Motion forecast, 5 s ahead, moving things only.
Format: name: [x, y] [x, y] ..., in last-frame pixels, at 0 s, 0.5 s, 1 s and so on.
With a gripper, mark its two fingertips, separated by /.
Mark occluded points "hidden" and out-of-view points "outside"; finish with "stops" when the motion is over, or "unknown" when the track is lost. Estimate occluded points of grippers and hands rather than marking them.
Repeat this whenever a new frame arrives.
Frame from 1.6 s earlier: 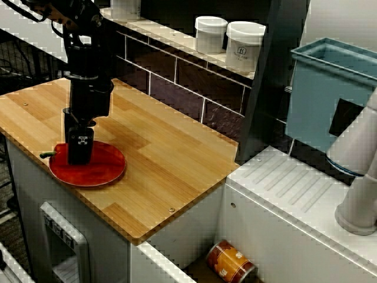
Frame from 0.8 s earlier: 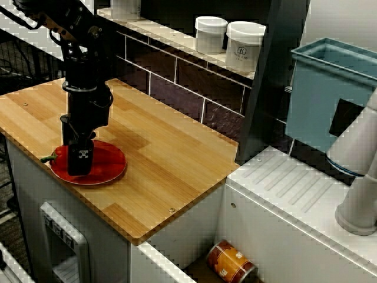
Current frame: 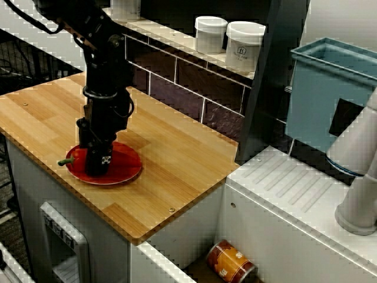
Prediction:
red chili pepper: [97, 159] [84, 136] [70, 114] [57, 92] [52, 89] [49, 92] [45, 94] [46, 103] [50, 110] stops
red plate: [104, 163] [103, 160] [103, 156] [103, 153] stops
black robot gripper: [96, 174]/[89, 159] [83, 150]/[76, 137] [70, 127]/[63, 115] [56, 103]/[50, 93] [51, 100]/[45, 90] [48, 103]/[41, 93] [45, 106]/[37, 96] [48, 99]/[35, 88] [44, 87]/[32, 78] [49, 71]/[42, 63] [58, 68]/[54, 59]

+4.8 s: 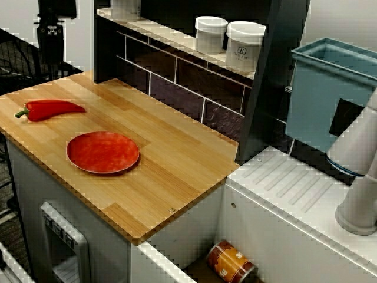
red chili pepper: [50, 110] [50, 110] [50, 110] [50, 110] [50, 110] [50, 110] [50, 110] [50, 110] [52, 113] [55, 110] [72, 95]
black robot gripper: [53, 62]/[48, 54] [66, 76]/[62, 67] [79, 91]/[76, 79] [79, 100]/[77, 87] [52, 95]/[47, 83] [28, 92]/[21, 81] [32, 100]/[18, 89] [47, 114]/[32, 101] [52, 123]/[39, 110] [54, 118]/[42, 107] [69, 102]/[62, 92]

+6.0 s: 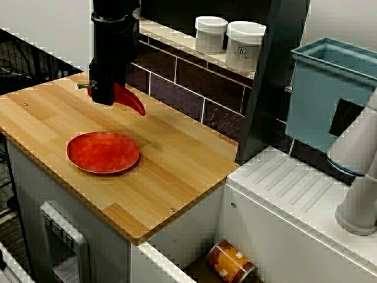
red chili pepper: [114, 96] [128, 105] [142, 119] [150, 142] [152, 147] stops
black robot gripper: [103, 103]/[112, 94] [116, 112]/[128, 104] [128, 127]/[143, 117] [135, 143]/[150, 128] [126, 140]/[141, 124] [114, 134]/[128, 118] [108, 131]/[115, 115] [106, 128]/[106, 112] [119, 136]/[117, 119] [129, 142]/[128, 125] [136, 148]/[134, 131]

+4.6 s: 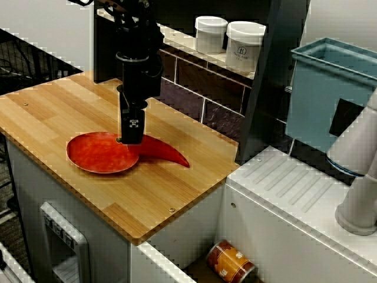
red chili pepper: [154, 149] [154, 149] [155, 151] [146, 139] [111, 118] [77, 101] [63, 100] [49, 98] [35, 97] [53, 111] [60, 111]
red plate: [103, 153] [103, 153] [103, 150] [102, 146] stops
black robot gripper: [131, 142]/[130, 126] [138, 150]/[135, 133] [141, 157]/[139, 142] [132, 146]/[130, 133] [95, 126]/[94, 113] [60, 110]/[59, 98] [48, 109]/[47, 97] [36, 107]/[35, 95] [24, 106]/[23, 94] [43, 121]/[40, 109] [49, 121]/[45, 108]

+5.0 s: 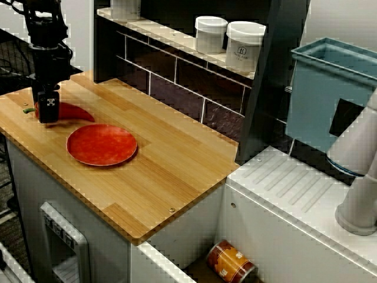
red chili pepper: [60, 111] [60, 111] [60, 111] [60, 111] [60, 111] [60, 112] [59, 113] [59, 113] [59, 112] [58, 112] [70, 103]
black robot gripper: [49, 121]/[45, 108] [38, 107]/[32, 95] [37, 91]/[32, 81] [36, 76]/[31, 67] [52, 88]/[59, 79] [51, 110]/[58, 99] [51, 112]/[51, 103] [54, 112]/[49, 103] [55, 114]/[50, 105] [53, 112]/[48, 103] [64, 101]/[60, 93]

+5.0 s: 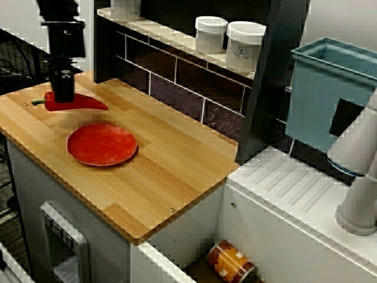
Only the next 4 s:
red chili pepper: [70, 103] [98, 109] [110, 129] [116, 158] [122, 175] [115, 179] stops
black robot gripper: [64, 101]/[60, 93] [91, 108]/[91, 100] [101, 129]/[104, 119] [106, 160]/[110, 148] [112, 176]/[117, 165] [110, 170]/[115, 155] [106, 163]/[111, 147] [102, 160]/[105, 143] [100, 132]/[102, 117]

